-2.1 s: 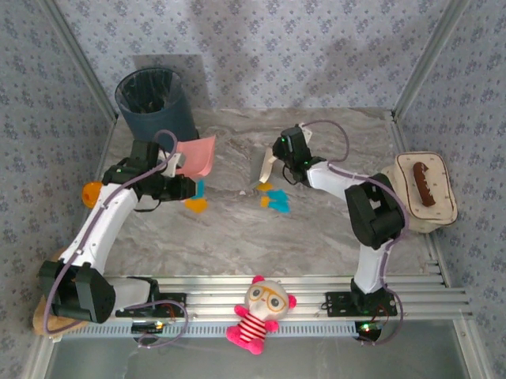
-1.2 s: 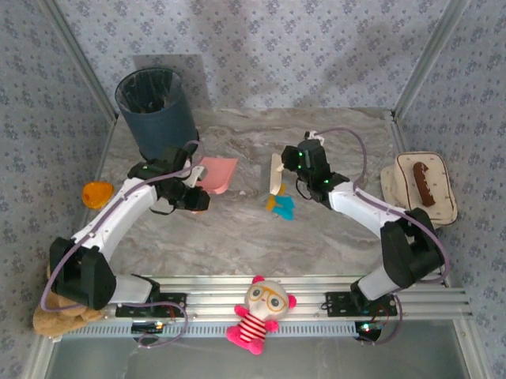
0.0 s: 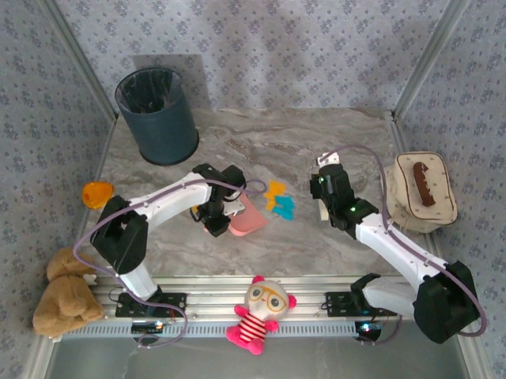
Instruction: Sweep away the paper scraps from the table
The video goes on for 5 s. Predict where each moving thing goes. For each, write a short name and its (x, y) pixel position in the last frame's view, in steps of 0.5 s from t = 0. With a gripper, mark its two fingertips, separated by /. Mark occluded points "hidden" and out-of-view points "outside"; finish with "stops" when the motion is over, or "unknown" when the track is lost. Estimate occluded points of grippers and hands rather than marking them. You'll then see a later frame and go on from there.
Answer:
pink dustpan: (244, 216) (247, 219) (252, 219) (253, 218) (254, 217) (252, 216) (247, 214) (242, 212) stops
cream hand brush: (323, 198) (304, 199) (289, 198) (283, 200) (277, 202) (275, 198) (276, 188) (276, 179) (266, 183) (258, 190) (257, 191)
blue paper scrap: (283, 207) (283, 207) (281, 208) (273, 210) (264, 212) (258, 211) (252, 208) (247, 205) (245, 205) (243, 210) (241, 212)
orange paper scrap: (277, 188) (277, 188) (275, 188) (270, 190) (264, 191) (261, 191) (260, 191) (259, 190) (256, 191) (246, 198) (244, 201)
small orange paper scrap: (270, 201) (270, 201) (270, 202) (264, 203) (257, 203) hidden hidden hidden hidden hidden hidden
robot's left gripper: (212, 228)/(216, 233) (217, 229)/(221, 233) (221, 230)/(225, 234) (224, 229)/(228, 233) (225, 227)/(228, 232) (223, 229)/(227, 233) (215, 227)/(219, 231) stops
robot's right gripper: (318, 174)/(325, 173) (297, 175)/(303, 174) (280, 176)/(286, 174) (272, 177)/(278, 175) (265, 180)/(270, 177) (267, 178)/(272, 175) (277, 166)/(283, 164) (269, 155)/(275, 153) (253, 165)/(257, 162) (244, 171)/(249, 168) (245, 172)/(250, 169)

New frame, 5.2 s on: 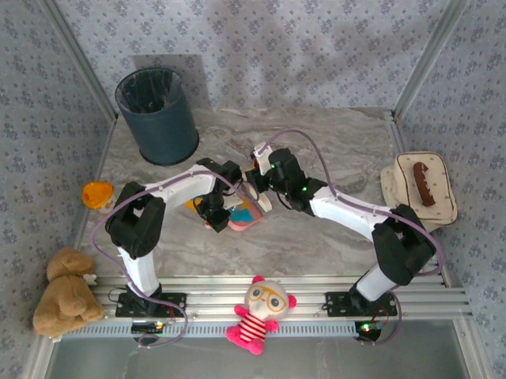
pink dustpan: (242, 212) (241, 208) (244, 189) (241, 156) (222, 119) (196, 94) (173, 80) (169, 73) (164, 66) (162, 66) (159, 65)
cream hand brush: (256, 192) (267, 187) (292, 185) (302, 187) (304, 188) (304, 187) (304, 187) (303, 188) stops
blue paper scrap: (240, 213) (242, 210) (245, 191) (240, 158) (220, 123) (195, 99) (174, 84) hidden hidden hidden hidden
orange paper scrap: (243, 202) (243, 197) (243, 176) (236, 143) (215, 110) (189, 90) (166, 81) (163, 78) (161, 76) hidden hidden
small orange paper scrap: hidden hidden (231, 192) (226, 163) (209, 132) (185, 110) (163, 92) hidden hidden hidden hidden
robot's left gripper: (212, 226)/(216, 230) (213, 222)/(218, 226) (218, 209)/(222, 212) (225, 184)/(230, 186) (210, 151)/(215, 151) (197, 127)/(202, 126) (183, 113)/(187, 110) (181, 100)/(182, 95) (182, 90)/(181, 85) (181, 86)/(179, 80) (179, 81)/(175, 76)
robot's right gripper: (248, 171)/(253, 168) (261, 166)/(267, 163) (289, 163)/(295, 162) (301, 166)/(308, 165) (302, 165)/(309, 164) (303, 165)/(310, 164) (303, 165)/(310, 164) (303, 165)/(309, 165) stops

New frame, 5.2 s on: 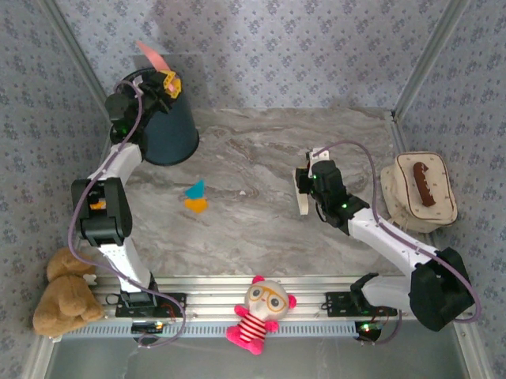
pink dustpan: (158, 65) (158, 77) (157, 90) (152, 106) (147, 121) (153, 123) (176, 132) (206, 152) (220, 174) (229, 195) (235, 207)
cream hand brush: (300, 191) (276, 187) (252, 184) (222, 183) (197, 187) (202, 197) (235, 193) (259, 189) (268, 184) (294, 182) (292, 178)
blue triangular paper scrap: (196, 189) (196, 189) (196, 189) (196, 189) hidden hidden hidden hidden hidden (264, 183) (264, 183)
orange rounded paper scrap: (196, 205) (196, 205) (196, 205) (196, 205) (196, 205) hidden hidden hidden (264, 199) stops
robot's left gripper: (178, 79)/(174, 74) (182, 85)/(179, 79) (174, 102)/(177, 98) (159, 151)/(164, 149) (152, 160)/(158, 159) (157, 163)/(163, 162) (174, 167)/(179, 167) (192, 183)/(198, 184) (197, 199)/(203, 202) (202, 212)/(207, 216) (208, 223)/(212, 227)
robot's right gripper: (301, 168)/(307, 168) (295, 171)/(301, 170) (268, 164)/(274, 163) (227, 154)/(231, 154) (201, 159)/(204, 159) (210, 169)/(214, 170) (245, 167)/(249, 168) (269, 164)/(274, 164) (275, 162)/(280, 162) (295, 160)/(301, 160) (294, 156)/(301, 155)

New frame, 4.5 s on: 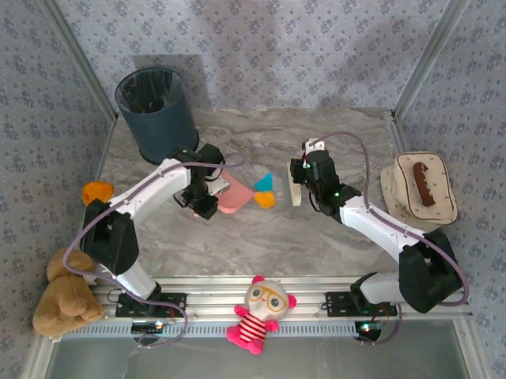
pink dustpan: (229, 195) (235, 207) (240, 213) (244, 211) (246, 209) (246, 208) (247, 207) (247, 195) (246, 177) (242, 151) (228, 128)
cream hand brush: (294, 182) (292, 178) (286, 177) (274, 182) (266, 188) (264, 190) (271, 189) (287, 188) (300, 188) stops
blue triangular paper scrap: (264, 183) (264, 183) (264, 184) (262, 187) (255, 192) (249, 195) (249, 194) (248, 180) (245, 163) (236, 141) (219, 127)
orange rounded paper scrap: (264, 199) (264, 199) (264, 199) (263, 200) (259, 205) (255, 208) (255, 207) (255, 194) (254, 177) (245, 153) (228, 135)
robot's left gripper: (202, 212)/(207, 216) (208, 223)/(212, 227) (209, 227)/(213, 231) (215, 224)/(218, 228) (215, 222)/(219, 226) (216, 222)/(220, 226) (217, 220)/(221, 224) (217, 213)/(221, 217) (219, 196)/(223, 199) (222, 181)/(227, 184) (217, 162)/(222, 163)
robot's right gripper: (295, 160)/(302, 160) (294, 156)/(300, 154) (276, 155)/(282, 153) (264, 160)/(269, 158) (255, 167)/(260, 164) (252, 168)/(256, 165) (260, 168)/(265, 165) (291, 162)/(297, 162) (305, 164)/(311, 164) stops

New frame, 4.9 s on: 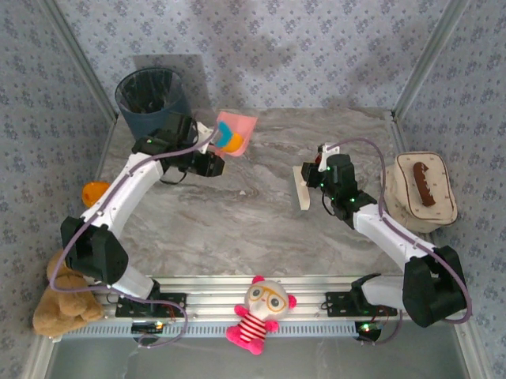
pink dustpan: (233, 136) (210, 97) (181, 80) (166, 71) (163, 71) (161, 71) (157, 69) (155, 68) (162, 74) (188, 98) (214, 122)
blue triangular paper scrap: (224, 134) (202, 100) (175, 85) (158, 78) (156, 79) hidden hidden hidden hidden hidden hidden
orange rounded paper scrap: (232, 142) (211, 105) (183, 84) (165, 73) hidden hidden hidden hidden hidden hidden hidden
robot's left gripper: (219, 168)/(224, 169) (206, 136)/(211, 135) (188, 115)/(192, 113) (178, 103)/(180, 98) (177, 97)/(177, 92) (178, 90)/(176, 85) (175, 84)/(171, 79) (175, 87)/(172, 81) (176, 96)/(175, 91) (191, 125)/(195, 121) (208, 154)/(213, 153)

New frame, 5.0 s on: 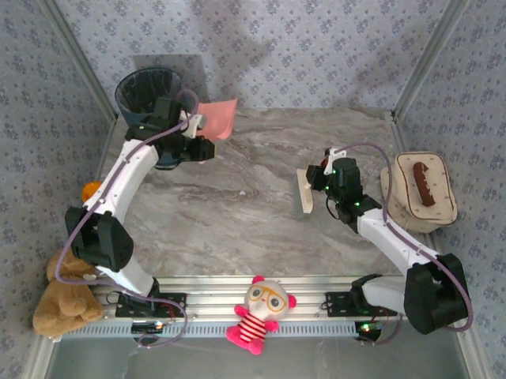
pink dustpan: (214, 122) (237, 157) (254, 184) (262, 200) stops
cream hand brush: (304, 191) (308, 191) (312, 191) (318, 193) (318, 193) (318, 193) (314, 190) (304, 183) (291, 182) (279, 182) (275, 190)
robot's left gripper: (209, 154)/(214, 154) (222, 178)/(227, 180) (230, 202)/(235, 206) (234, 213)/(238, 217) (236, 214)/(239, 218) (235, 212)/(240, 218) (231, 211)/(240, 221) (213, 188)/(227, 196) (188, 184)/(204, 186) (188, 188)/(204, 190) (188, 188)/(204, 190)
robot's right gripper: (311, 166)/(316, 167) (314, 166)/(320, 166) (320, 167)/(326, 168) (324, 169)/(330, 170) (324, 169)/(330, 170) (324, 170)/(330, 170) (322, 170)/(328, 170) (297, 162)/(303, 159) (274, 164)/(280, 160) (261, 173)/(264, 168) (254, 185)/(257, 180)

